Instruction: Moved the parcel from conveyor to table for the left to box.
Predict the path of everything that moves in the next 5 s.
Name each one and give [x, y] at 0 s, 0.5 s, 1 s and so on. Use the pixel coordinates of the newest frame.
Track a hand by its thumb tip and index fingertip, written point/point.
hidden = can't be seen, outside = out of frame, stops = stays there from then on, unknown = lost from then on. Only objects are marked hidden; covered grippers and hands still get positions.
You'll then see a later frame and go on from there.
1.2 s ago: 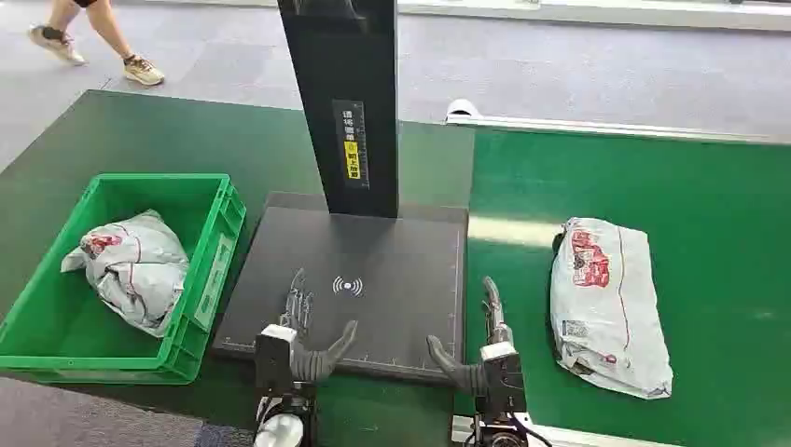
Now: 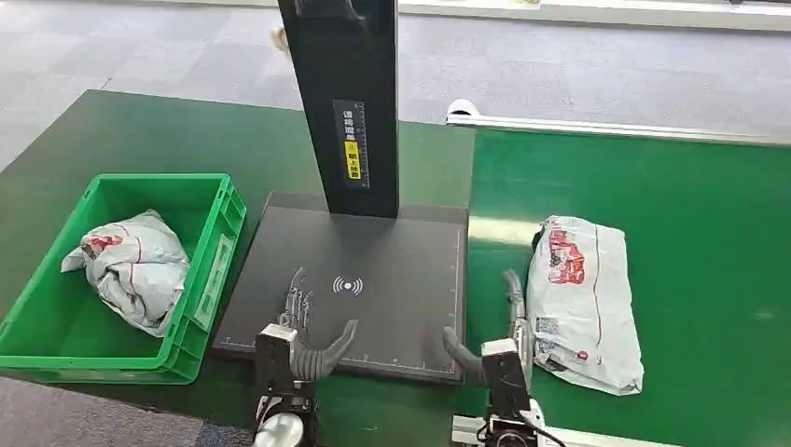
white plastic parcel with red print: [582, 304] [570, 301] [560, 300] [545, 295] [544, 280] [559, 242] [458, 262] [396, 286] [401, 295] stops
left robot hand: [355, 321]/[302, 268] [356, 330]/[304, 275] [357, 326]/[305, 273] [355, 326]/[302, 274] [344, 328]/[289, 277] [286, 315]/[216, 262] [230, 285]/[141, 230] [218, 270]/[120, 214] [249, 276]/[167, 215] [309, 293]/[244, 225] [347, 301]/[297, 244]
right robot hand: [446, 328]/[509, 270] [593, 291]/[661, 252] [561, 315]/[606, 279] [539, 314]/[576, 283] [561, 284]/[586, 256] [582, 256]/[607, 242] [489, 264]/[507, 247] [411, 270]/[433, 234] [404, 277]/[444, 215] [488, 240]/[583, 186] [523, 228]/[637, 176]

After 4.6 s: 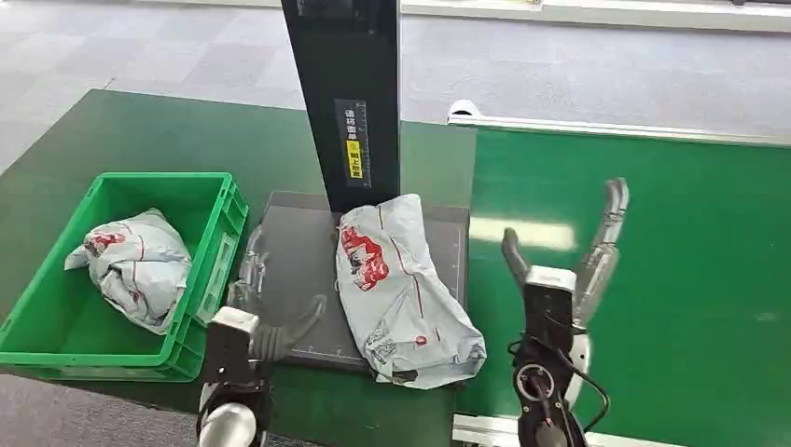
white plastic parcel with red print: [402, 296] [408, 295] [415, 294] [421, 293] [317, 243] [212, 193] [163, 207] [128, 238] stops
left robot hand: [323, 296]/[261, 227] [353, 302]/[307, 248] [384, 308]/[352, 268] [415, 314]/[398, 289] [300, 271]/[278, 252] [184, 228]/[158, 215] [150, 231]/[116, 218] [136, 244]/[93, 232] [122, 246]/[35, 235] [115, 236]/[5, 227] [239, 265]/[162, 206]
right robot hand: [509, 230]/[617, 179] [526, 227]/[642, 175] [543, 225]/[668, 171] [560, 222]/[693, 167] [559, 228]/[688, 176] [558, 235]/[683, 185] [556, 237]/[680, 189] [555, 239]/[677, 192] [553, 240]/[674, 193] [551, 238]/[670, 191] [520, 242]/[622, 188]

